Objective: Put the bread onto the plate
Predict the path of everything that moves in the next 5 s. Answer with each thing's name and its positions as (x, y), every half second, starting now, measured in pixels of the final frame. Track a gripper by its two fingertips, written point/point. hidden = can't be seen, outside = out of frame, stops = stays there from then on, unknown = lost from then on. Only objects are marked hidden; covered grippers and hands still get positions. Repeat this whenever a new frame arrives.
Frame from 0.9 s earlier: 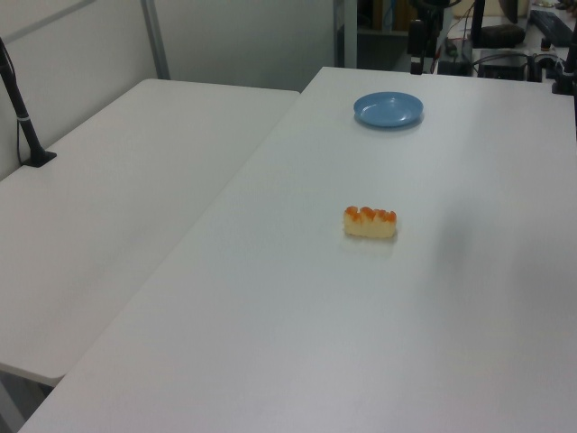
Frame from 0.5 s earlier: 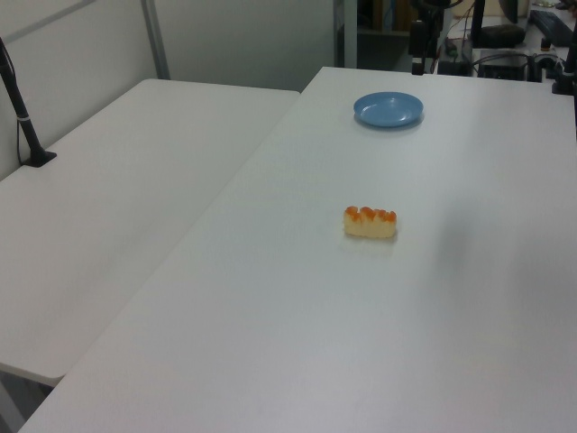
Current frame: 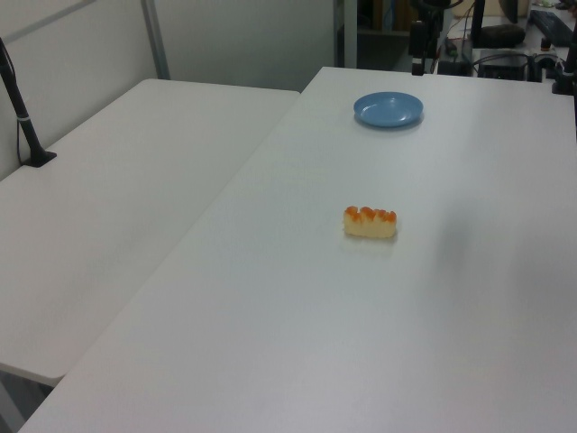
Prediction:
bread roll: (370, 223) (370, 223) (370, 223) (370, 223) (370, 223) (370, 223) (370, 223) (370, 223) (368, 221) (368, 187) (373, 119)
gripper: (430, 59)/(418, 76) (431, 61)/(419, 78) (432, 62)/(420, 79) (437, 66)/(427, 83) (421, 83)/(416, 101) (398, 143)/(394, 161) (375, 189)/(365, 209) (373, 205)/(363, 227) (375, 215)/(368, 236) (367, 192)/(363, 201) (379, 117)/(375, 125)

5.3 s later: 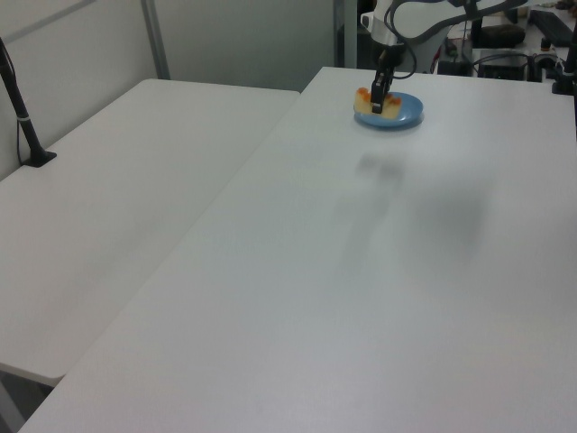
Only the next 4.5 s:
bread roll: (378, 104) (377, 93) (394, 86) (397, 100) (394, 105) stops
gripper: (381, 106)/(377, 114) (378, 95)/(373, 102) (397, 86)/(391, 93) (402, 102)/(396, 110) (404, 95)/(392, 112) (409, 70)/(394, 88) (451, 29)/(433, 42) (475, 16)/(458, 27) (439, 50)/(425, 63) (430, 55)/(416, 67)

